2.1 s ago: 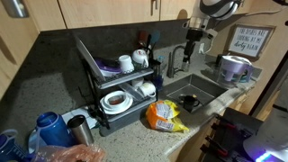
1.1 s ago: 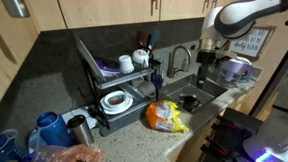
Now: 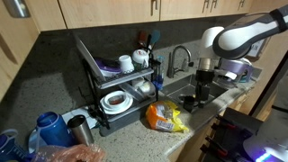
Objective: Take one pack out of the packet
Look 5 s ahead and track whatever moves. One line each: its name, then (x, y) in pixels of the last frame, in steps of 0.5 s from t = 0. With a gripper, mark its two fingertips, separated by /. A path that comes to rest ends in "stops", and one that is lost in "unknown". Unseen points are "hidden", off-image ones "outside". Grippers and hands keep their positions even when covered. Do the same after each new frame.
gripper: (196, 101)/(200, 107) (188, 105)/(190, 112) (188, 114)/(190, 122) (183, 119)/(184, 128) (179, 113)/(179, 122) (178, 116)/(179, 125) (173, 116)/(173, 123) (174, 118)/(173, 126) (175, 121)/(174, 125) (174, 125)/(174, 125) (172, 118)/(172, 118)

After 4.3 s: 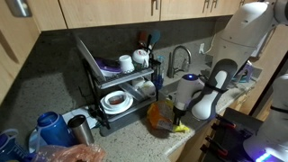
yellow and orange packet: (165, 117) (163, 114) (162, 113) (161, 113) (156, 114) (146, 116) (138, 119) (134, 122) (140, 123) (148, 126) (154, 128)
brown noodle pack: hidden hidden (166, 112) (164, 111) (160, 109) (153, 106) (148, 100) (150, 93) (163, 96) (170, 102) (175, 106)
gripper: (174, 124)/(174, 125) (173, 123)/(173, 123) (172, 113)/(172, 113) (172, 105)/(172, 106) (168, 104)/(168, 104) (162, 98)/(162, 98) (158, 90)/(158, 90) (162, 80)/(162, 81) (176, 86)/(176, 86) (184, 93)/(184, 93) (186, 97)/(186, 97)

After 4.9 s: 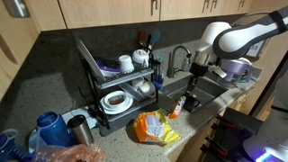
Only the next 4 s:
brown noodle pack: (176, 106) (172, 105) (169, 103) (168, 106) (169, 109) (171, 113) stops
gripper: (186, 96)/(185, 96) (183, 95)/(183, 95) (179, 95)/(179, 95) (177, 101)/(177, 101) (180, 106)/(180, 107) (188, 108)/(188, 112) (194, 105)/(199, 113) (203, 104)/(212, 112) (204, 98)/(209, 105)

